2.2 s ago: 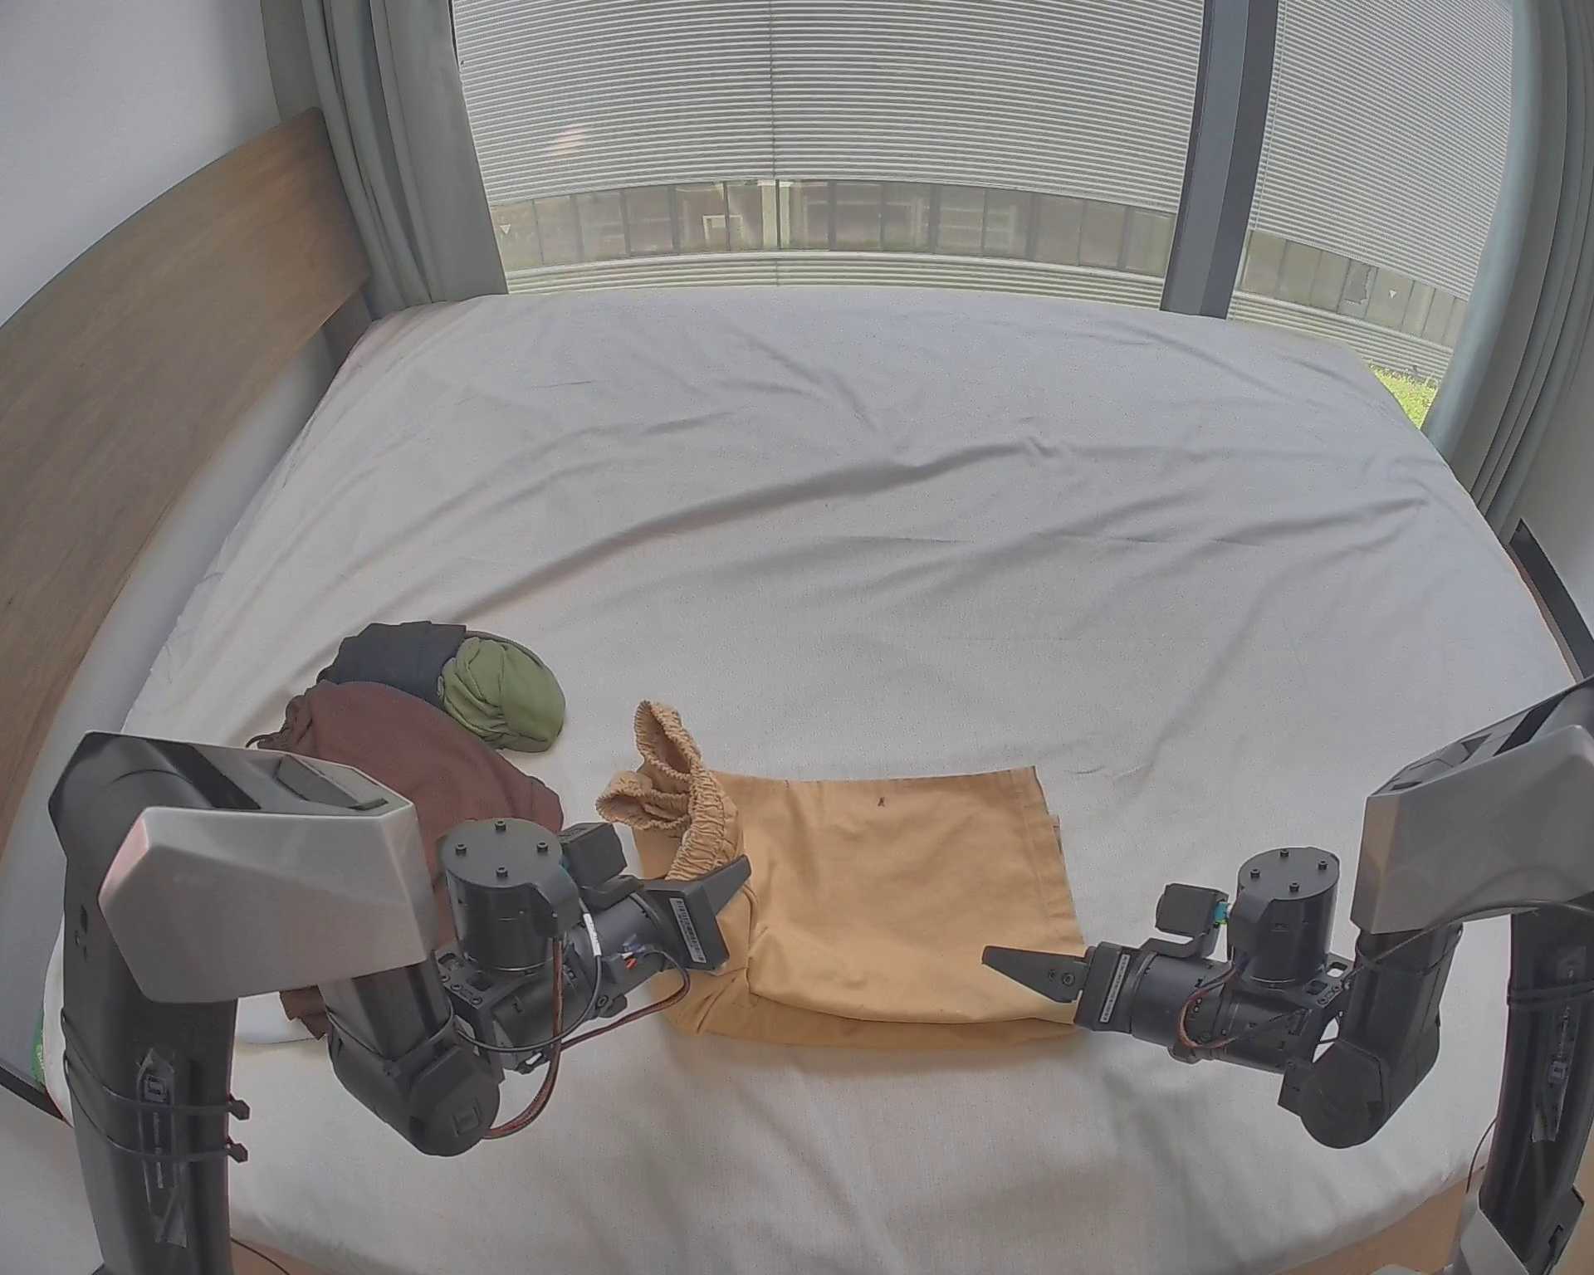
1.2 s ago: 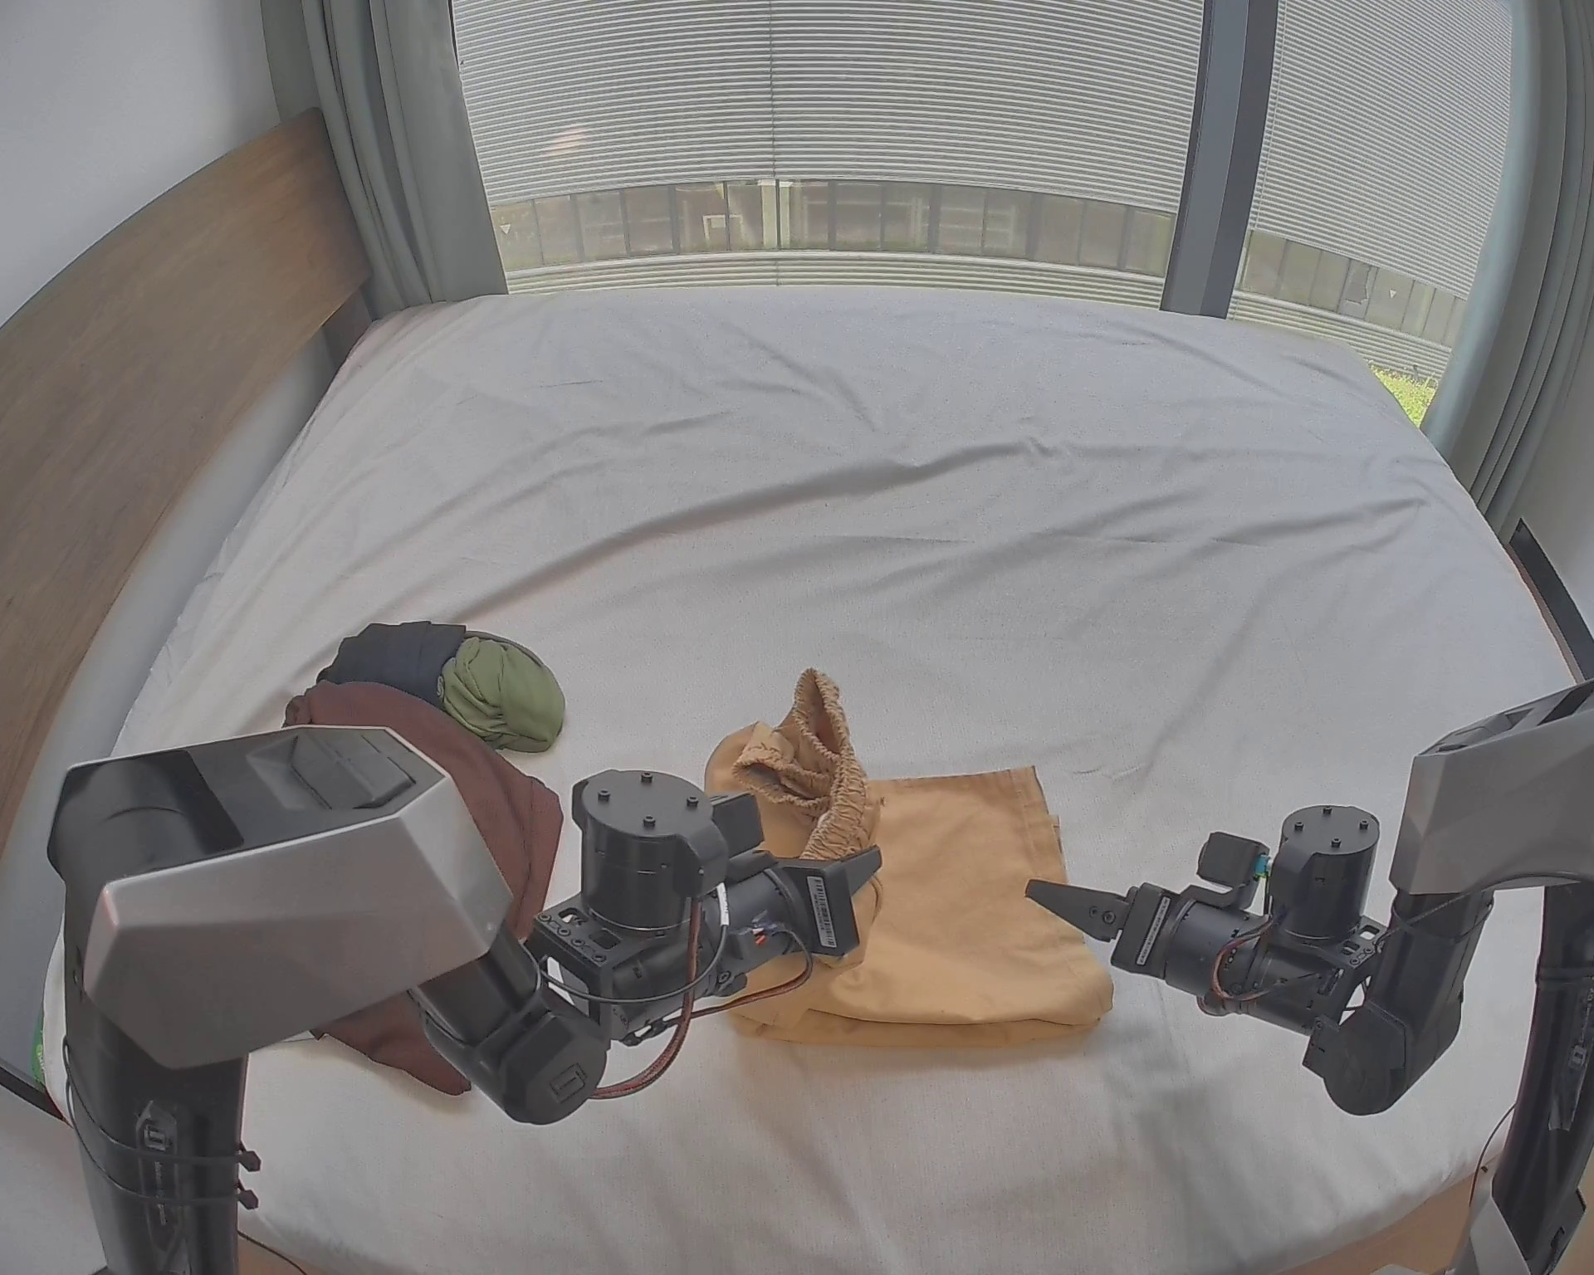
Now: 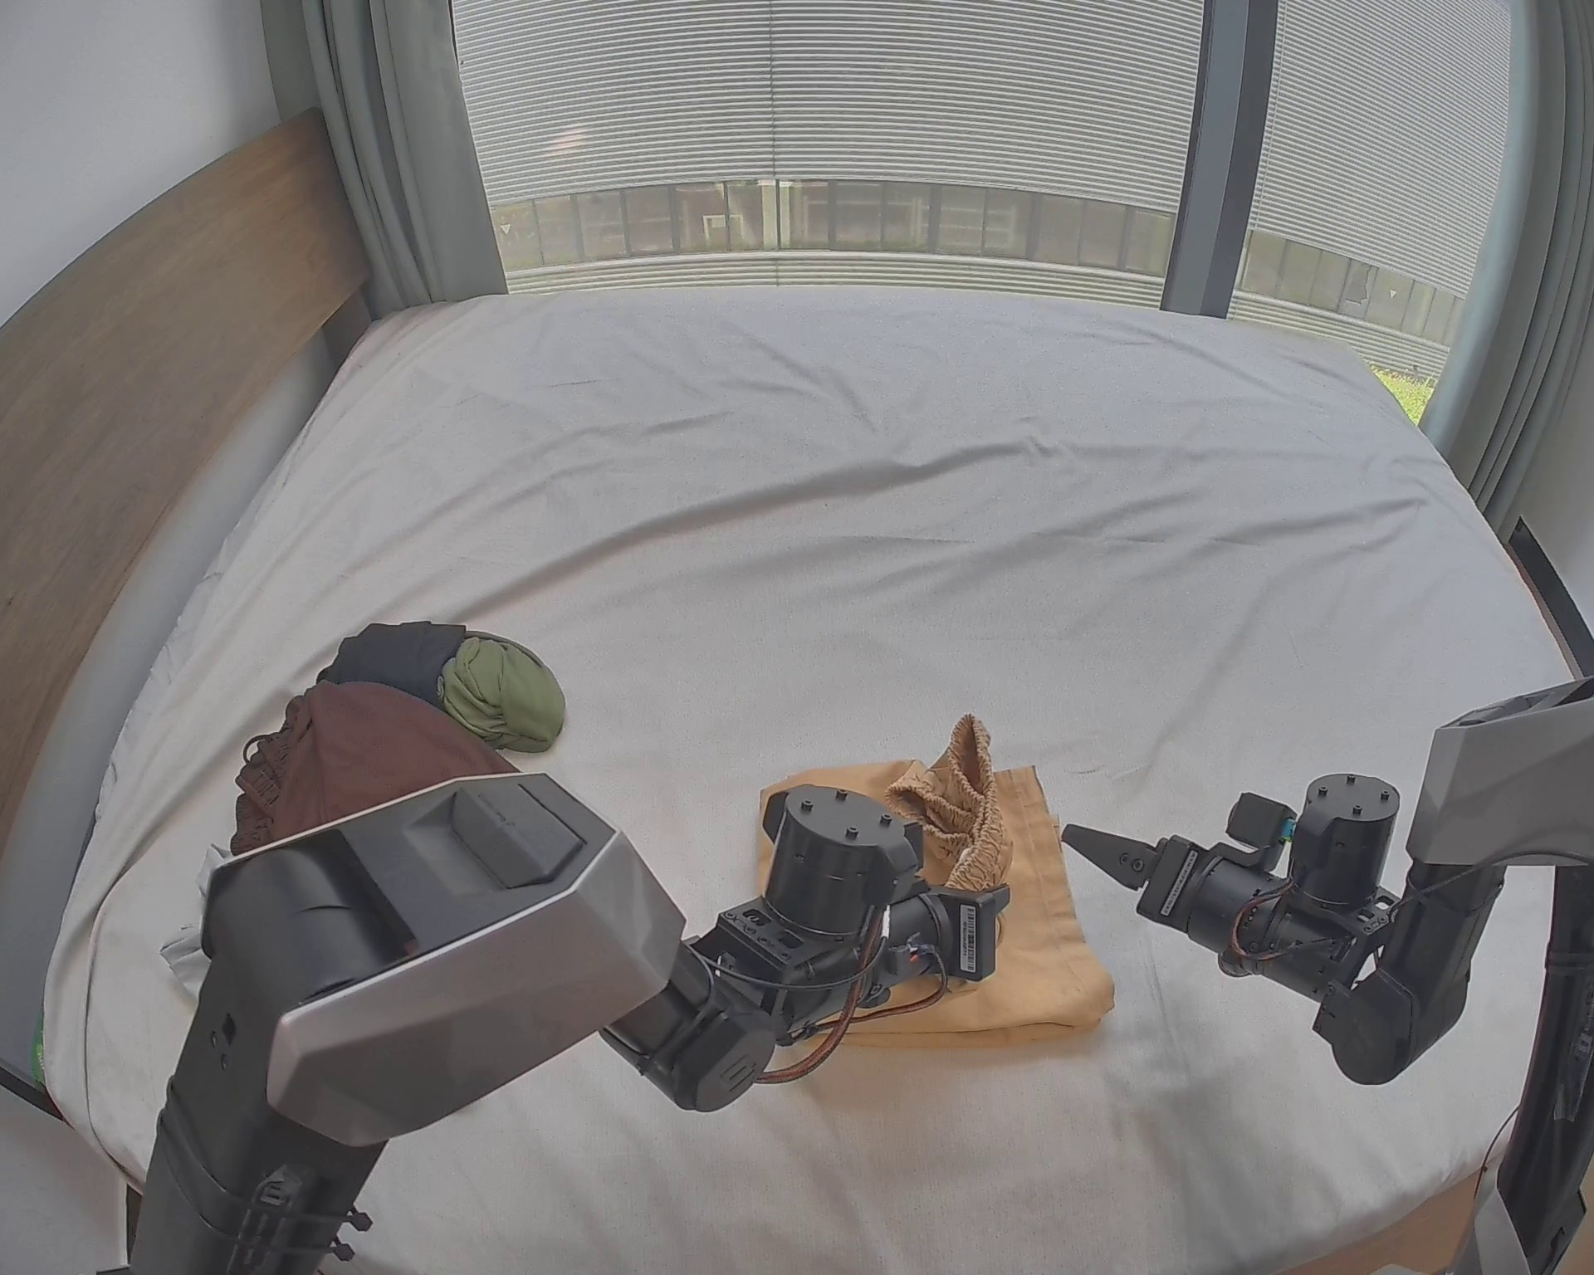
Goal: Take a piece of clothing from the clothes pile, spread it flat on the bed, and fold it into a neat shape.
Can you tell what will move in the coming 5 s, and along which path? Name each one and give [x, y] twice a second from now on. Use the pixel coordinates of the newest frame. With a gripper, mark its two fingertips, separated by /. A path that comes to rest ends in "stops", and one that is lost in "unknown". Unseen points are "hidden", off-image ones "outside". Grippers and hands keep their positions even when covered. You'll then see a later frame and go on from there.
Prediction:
robot's left gripper: [979, 883]/[1002, 886] [936, 867]/[1051, 883] [830, 859]/[947, 869] [686, 836]/[796, 841] [607, 845]/[708, 875] [608, 866]/[708, 896] [614, 880]/[713, 911] [621, 895]/[720, 926] [622, 905]/[720, 936] stops
robot's right gripper: [1072, 825]/[1136, 854] [1067, 830]/[1131, 858] [1041, 858]/[1107, 884] [1021, 815]/[1086, 840] [985, 783]/[1050, 802] [981, 806]/[1046, 823] [1012, 833]/[1017, 834] [1055, 813]/[1060, 814] [1059, 812]/[1064, 813] [1042, 831]/[1114, 843] [1057, 904]/[1130, 921]

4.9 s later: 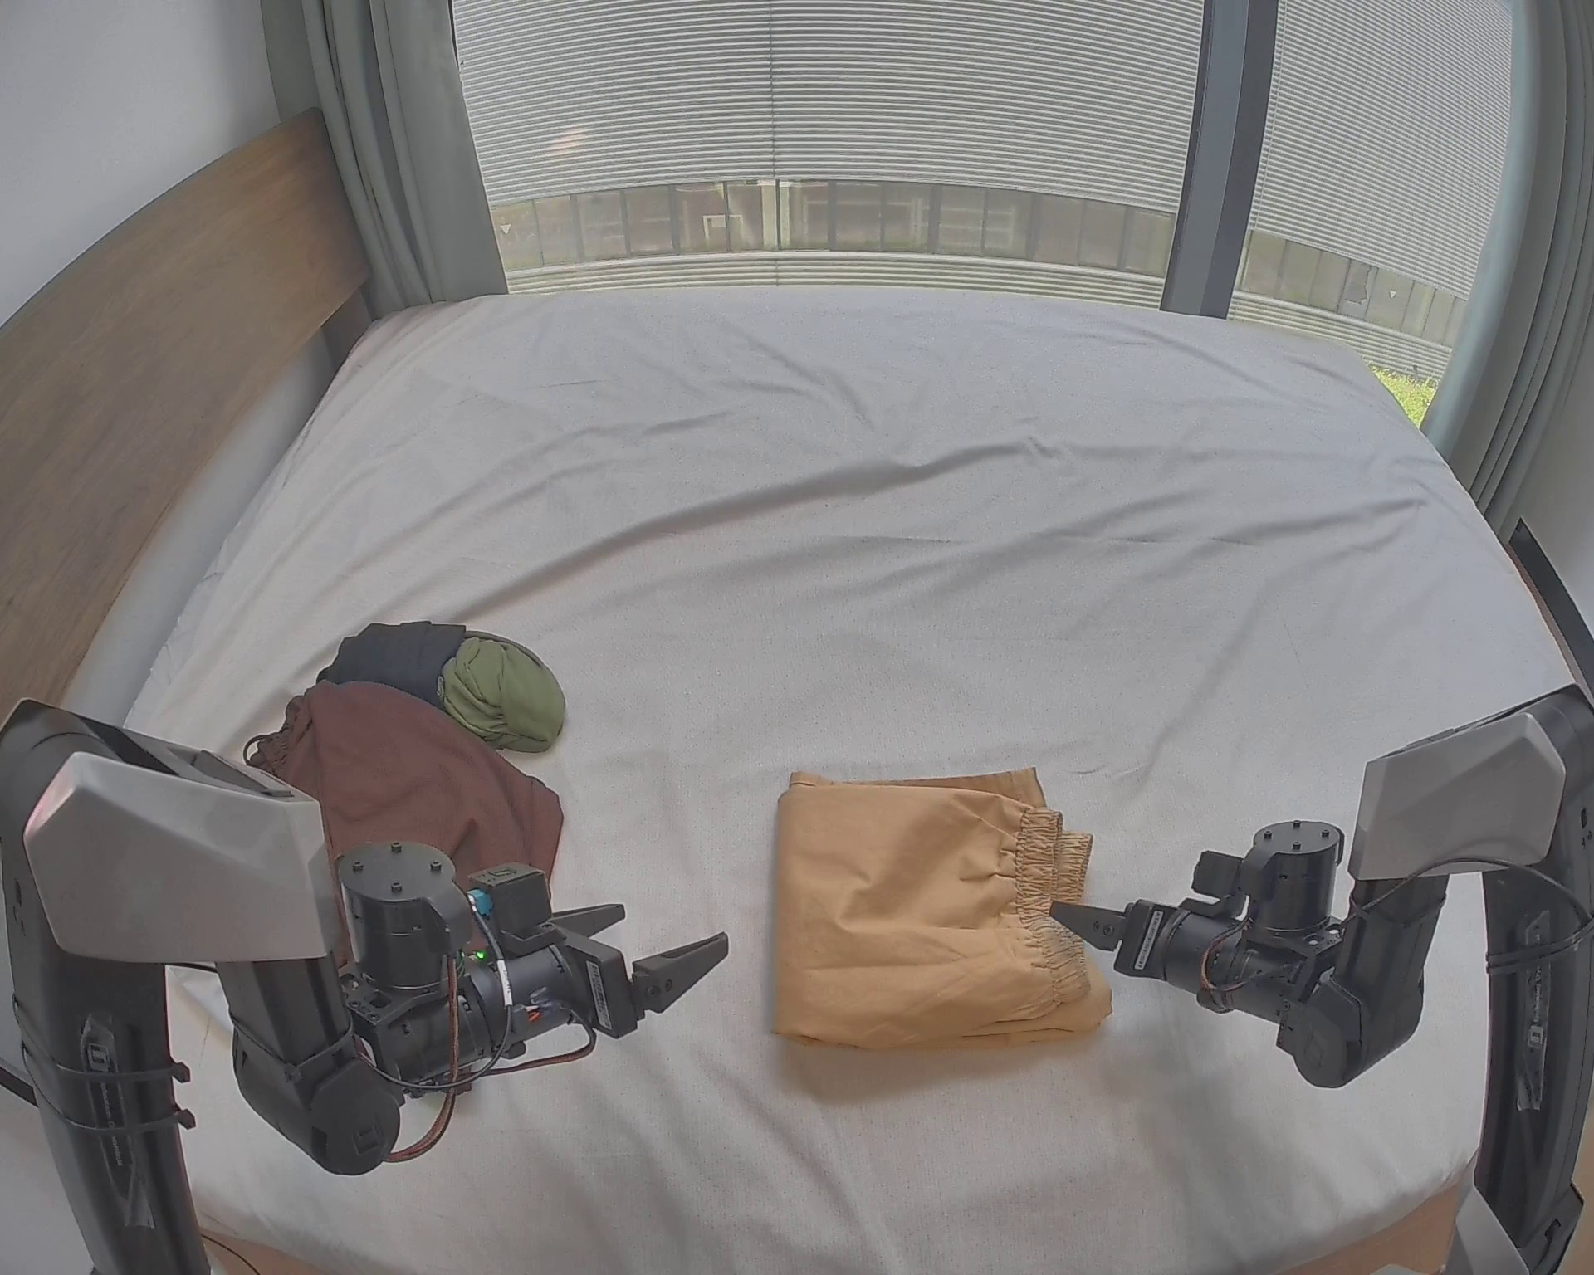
tan shorts: [934, 911] [934, 911] [932, 911] [930, 911] [923, 908] [913, 903] [910, 876] [908, 828] [887, 753] [867, 673] [856, 654]
robot's right gripper: [1058, 898]/[1133, 910] [1033, 938]/[1104, 961] [1008, 965]/[1079, 996] [985, 972]/[1057, 1003] [1016, 982]/[1027, 987] [999, 939]/[1011, 944] [985, 892]/[995, 895] [975, 814]/[984, 817] [951, 721]/[960, 727] [926, 619]/[935, 628] [913, 603]/[922, 612]

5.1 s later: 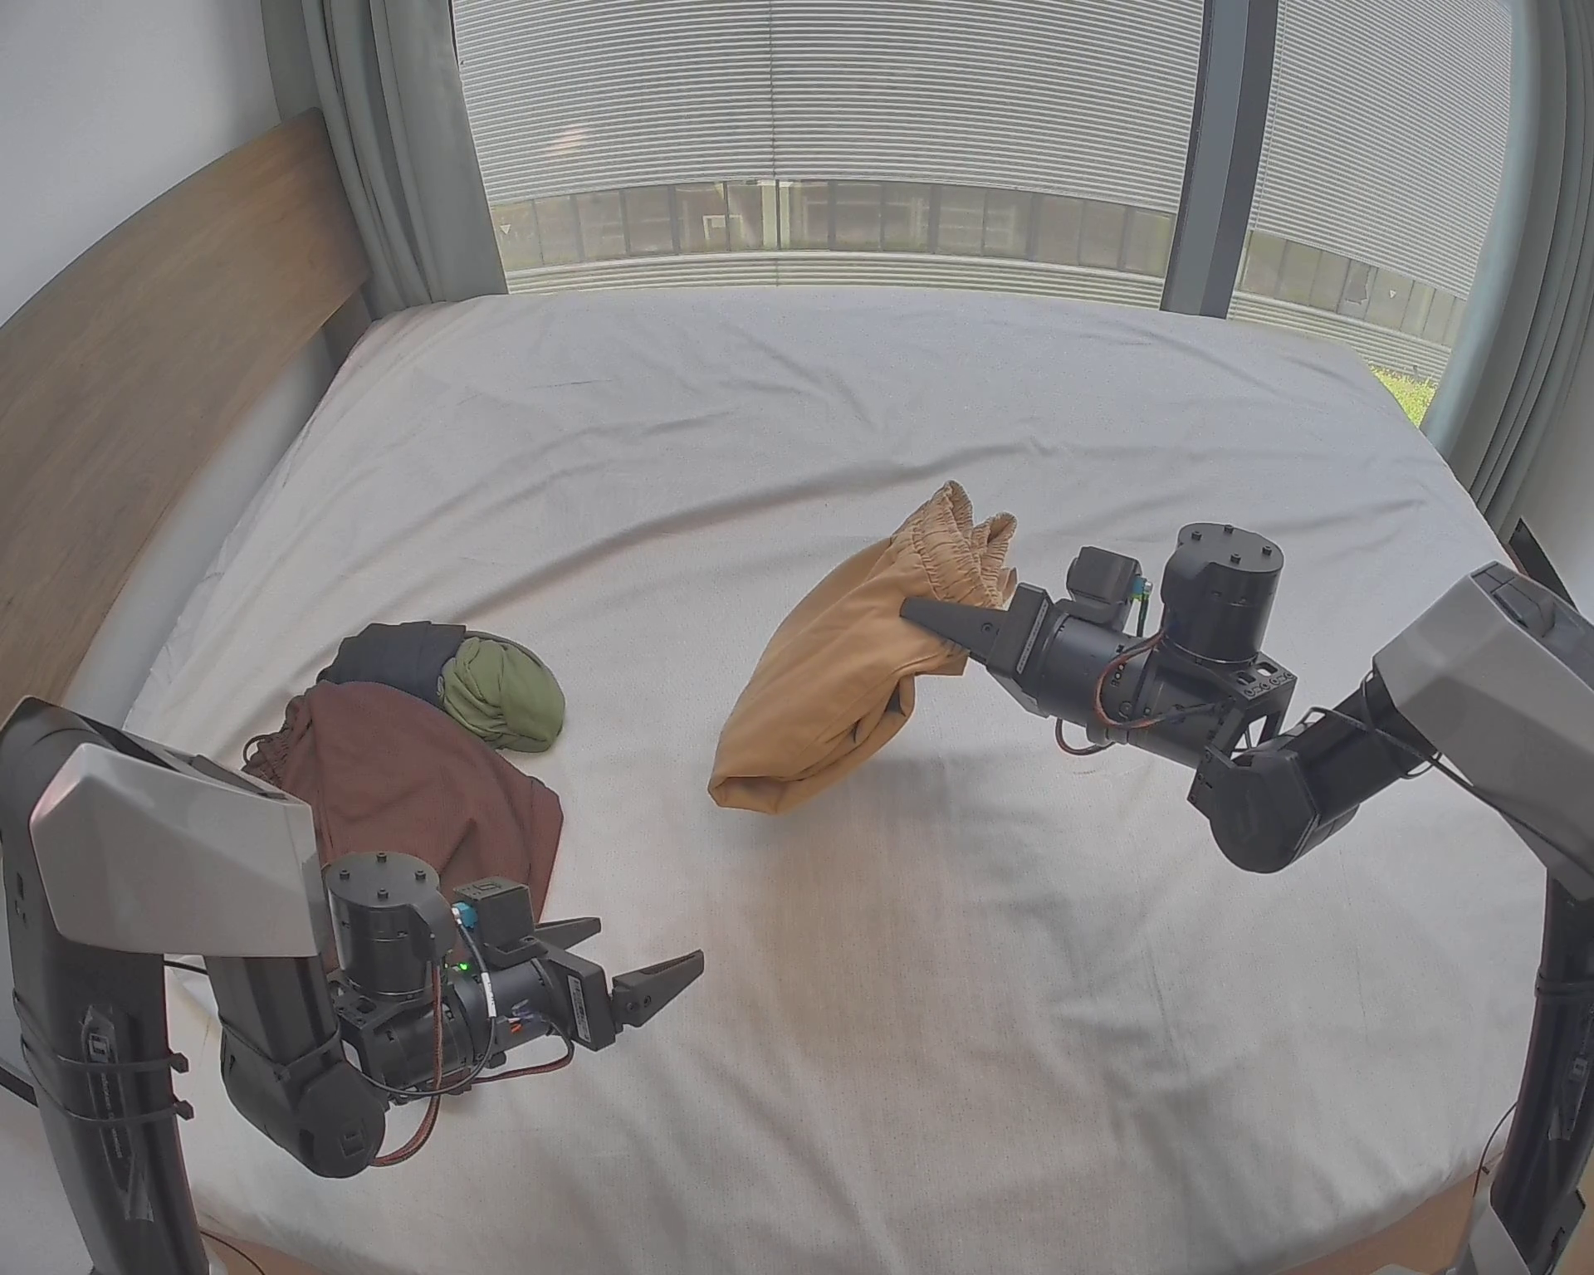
tan shorts: [854, 650] [829, 640] [812, 630] [827, 688] [852, 716] [863, 723] stops
robot's left gripper: [599, 921]/[697, 956] [598, 924]/[696, 959] [592, 923]/[689, 957] [593, 928]/[690, 965] [595, 936]/[691, 972] [595, 934]/[691, 970] [595, 929]/[692, 965] [591, 924]/[688, 959] [582, 860]/[682, 899] [517, 808]/[616, 882] [369, 911]/[444, 1057]
robot's right gripper: [909, 600]/[919, 609] [879, 592]/[889, 601] [856, 563]/[866, 572] [895, 659]/[906, 666] [937, 725]/[948, 731] [935, 709]/[994, 742] [924, 614]/[986, 648] [878, 706]/[942, 731] [907, 676]/[976, 701] [1131, 693]/[1200, 694] [1421, 760]/[1451, 729]

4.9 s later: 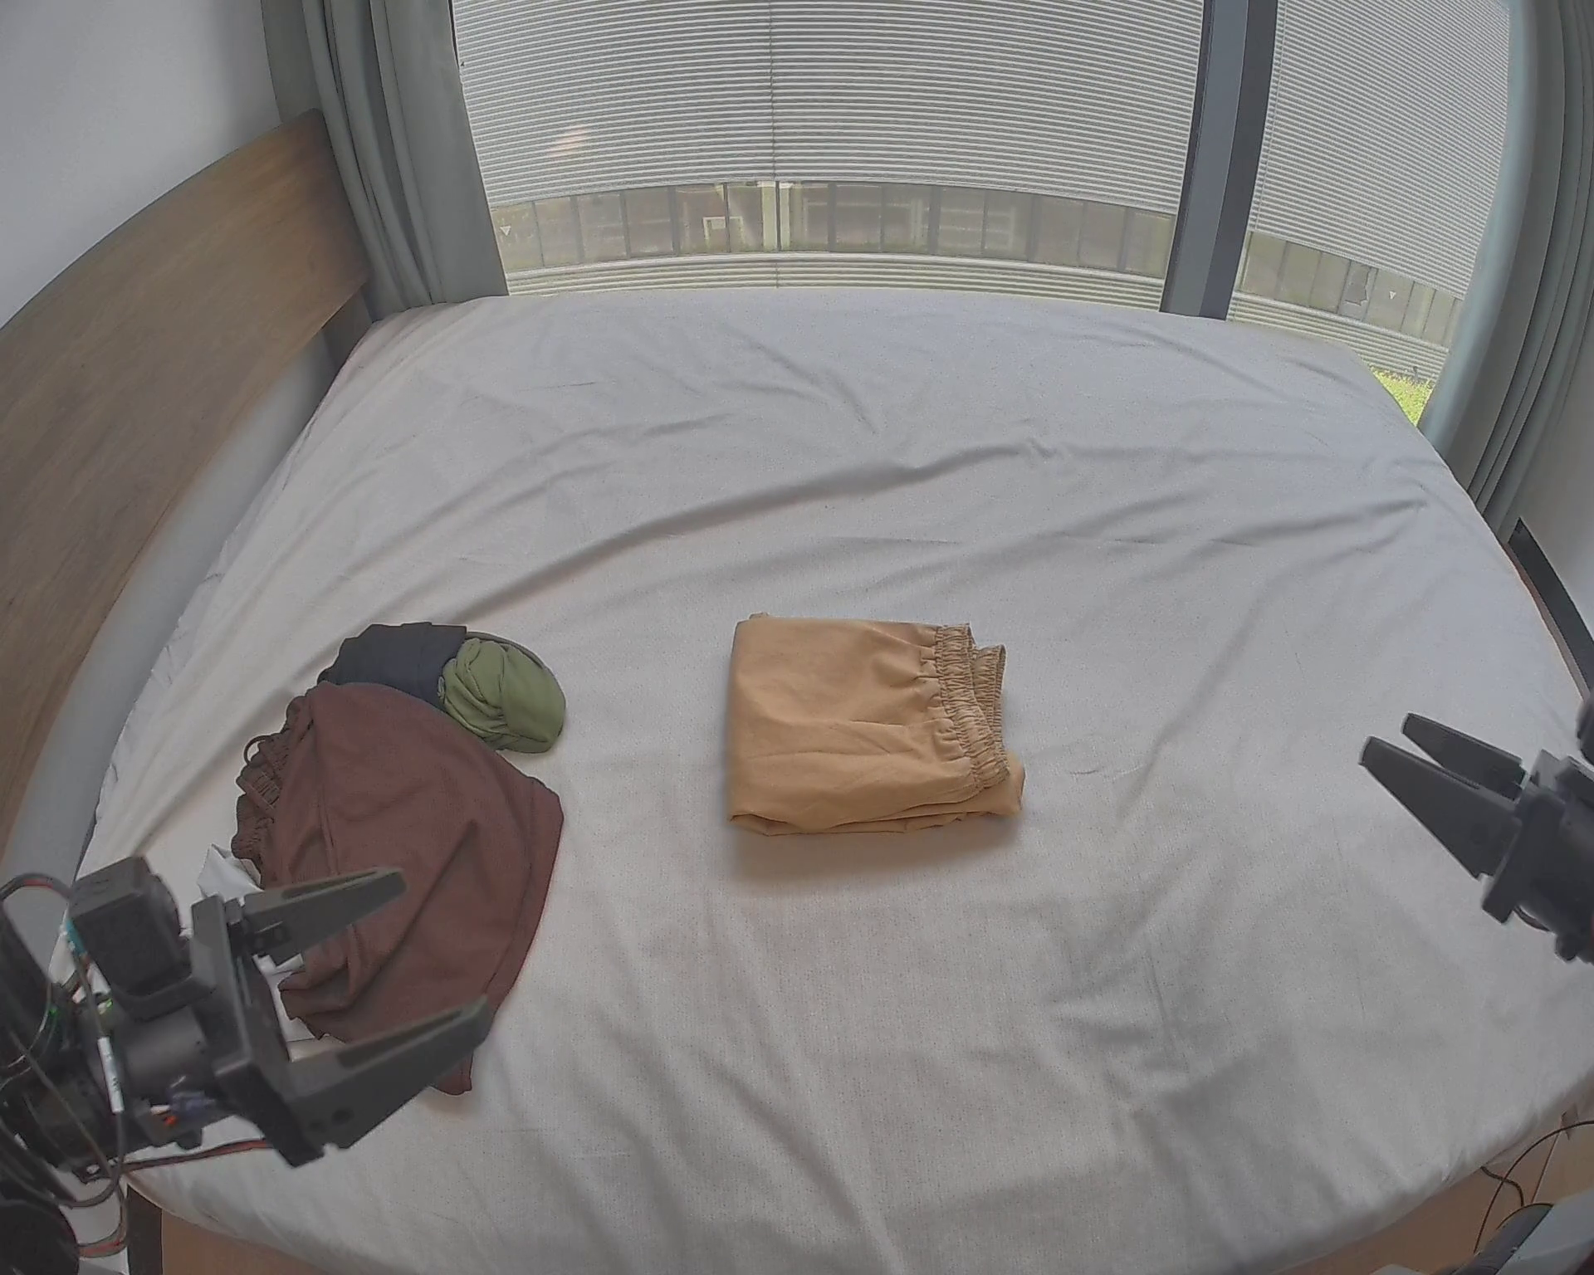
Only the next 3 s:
robot's left gripper: [402, 873]/[485, 999] [253, 1083]/outside [187, 1123]/outside [170, 1122]/outside [151, 1093]/[245, 1258] [105, 1068]/[215, 1167] [75, 1066]/[190, 1137]
robot's right gripper: [1370, 736]/[1409, 714] [1573, 902]/[1588, 831] outside outside [1507, 1072]/[1568, 1000] [1524, 1043]/outside [1505, 1061]/[1586, 1008]

